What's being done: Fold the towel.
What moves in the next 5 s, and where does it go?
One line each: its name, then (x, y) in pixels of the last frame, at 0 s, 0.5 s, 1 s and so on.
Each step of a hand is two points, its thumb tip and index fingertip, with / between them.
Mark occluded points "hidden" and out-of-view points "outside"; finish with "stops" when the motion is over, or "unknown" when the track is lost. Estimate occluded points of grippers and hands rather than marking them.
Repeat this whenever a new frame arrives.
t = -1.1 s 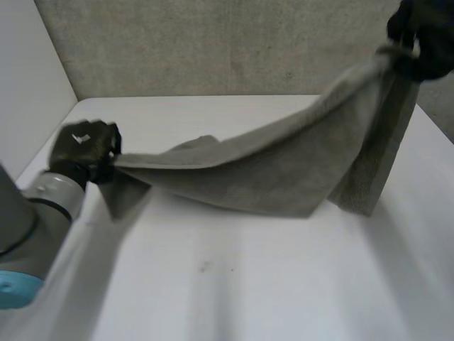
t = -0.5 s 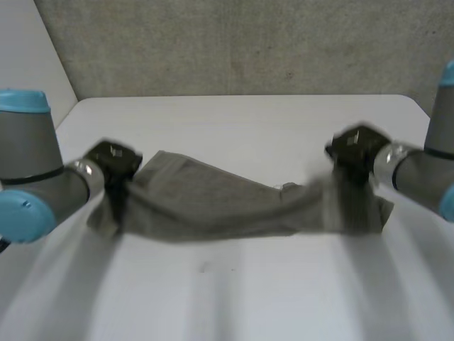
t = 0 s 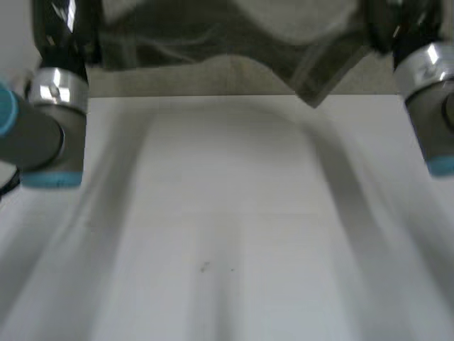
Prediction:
gray towel: (241, 32) (233, 181) (233, 194) (235, 215) (238, 212) (237, 205) (233, 209) (233, 210) (268, 213) (306, 218) (272, 219)
left robot hand: (97, 43)/(98, 11) (131, 209)/(140, 186) (118, 232)/(130, 210) (102, 231)/(116, 211) (119, 191)/(130, 175) (126, 172)/(138, 140) (110, 178)/(129, 116) (119, 204)/(124, 137) (121, 213)/(126, 145) (122, 214)/(127, 147) (125, 215)/(131, 148)
right robot hand: (375, 41)/(367, 14) (354, 206)/(343, 191) (374, 218)/(361, 202) (399, 222)/(382, 205) (391, 197)/(376, 179) (380, 201)/(367, 168) (383, 234)/(367, 177) (378, 245)/(369, 204) (377, 237)/(375, 217) outside (191, 240)/(181, 227)

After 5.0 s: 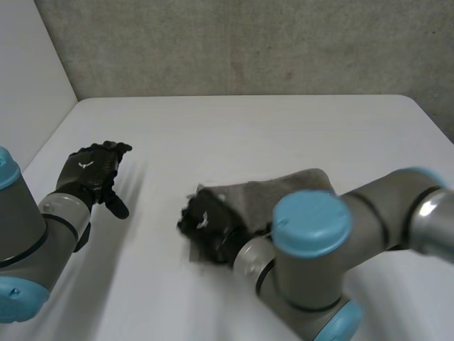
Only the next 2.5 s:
gray towel: (272, 219) (273, 223) (272, 223) (257, 226) (243, 230) (231, 232)
left robot hand: (125, 215)/(131, 148) (167, 198)/(179, 125) (204, 250)/(219, 188) (205, 253)/(218, 191) (206, 257)/(217, 194) (206, 259)/(216, 197)
right robot hand: (191, 240)/(181, 227) (316, 210)/(292, 147) (343, 249)/(336, 225) (313, 251)/(300, 215) (284, 252)/(265, 204) (260, 254)/(237, 196)

